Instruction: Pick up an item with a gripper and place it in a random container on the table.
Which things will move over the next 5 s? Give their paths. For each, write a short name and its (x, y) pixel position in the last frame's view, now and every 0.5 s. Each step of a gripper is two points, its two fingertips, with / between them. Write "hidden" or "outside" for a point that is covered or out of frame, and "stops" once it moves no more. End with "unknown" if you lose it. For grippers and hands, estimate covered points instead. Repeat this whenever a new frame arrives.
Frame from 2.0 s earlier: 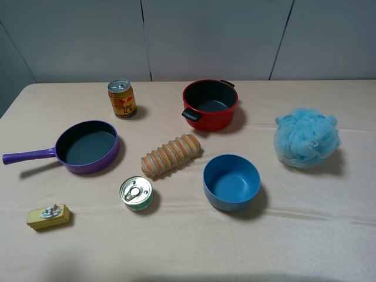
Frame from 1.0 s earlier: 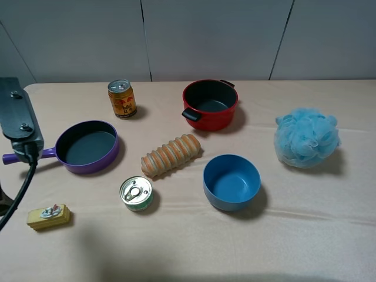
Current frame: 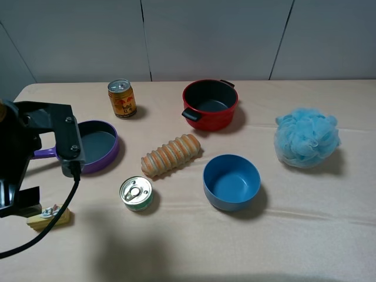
yellow toy cake slice: (49, 217) (49, 217) (49, 217) (49, 217) (49, 217) (49, 217) (49, 217) (49, 217) (44, 219) (37, 217) (39, 207)
black robot gripper: (28, 209)/(5, 170) (42, 209)/(17, 171) (57, 218)/(35, 183) (65, 229)/(46, 196) (62, 236)/(48, 201) (56, 238)/(47, 204) (54, 233)/(47, 207) (53, 227)/(48, 210) (48, 227)/(43, 211) (41, 227)/(37, 210) (43, 217)/(39, 200)

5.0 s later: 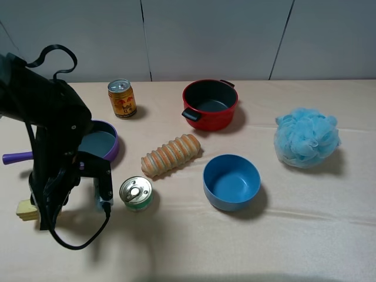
yellow toy cake slice: (39, 207) (70, 190) (101, 172) (150, 171) (194, 169) (223, 166) (237, 171) (239, 174) (239, 178) (237, 184) (235, 189)
black robot gripper: (43, 217)/(39, 200) (76, 199)/(71, 182) (108, 182)/(103, 163) (156, 182)/(151, 162) (200, 181)/(196, 160) (228, 177)/(225, 157) (241, 181)/(239, 162) (243, 184)/(241, 165) (244, 188)/(239, 165) (245, 194)/(235, 163) (246, 199)/(231, 162)

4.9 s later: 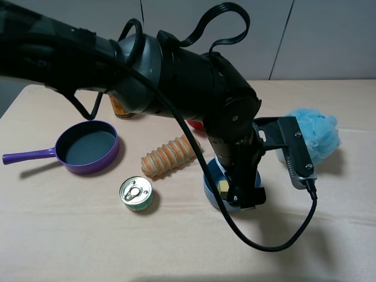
black robot gripper: (246, 199)/(231, 162) (245, 200)/(229, 163) (243, 202)/(227, 164) (195, 212)/(167, 168) (147, 222)/(108, 172) (99, 233)/(48, 176) (65, 242)/(28, 193) (32, 251)/(10, 211) (5, 258)/(0, 222) outside outside

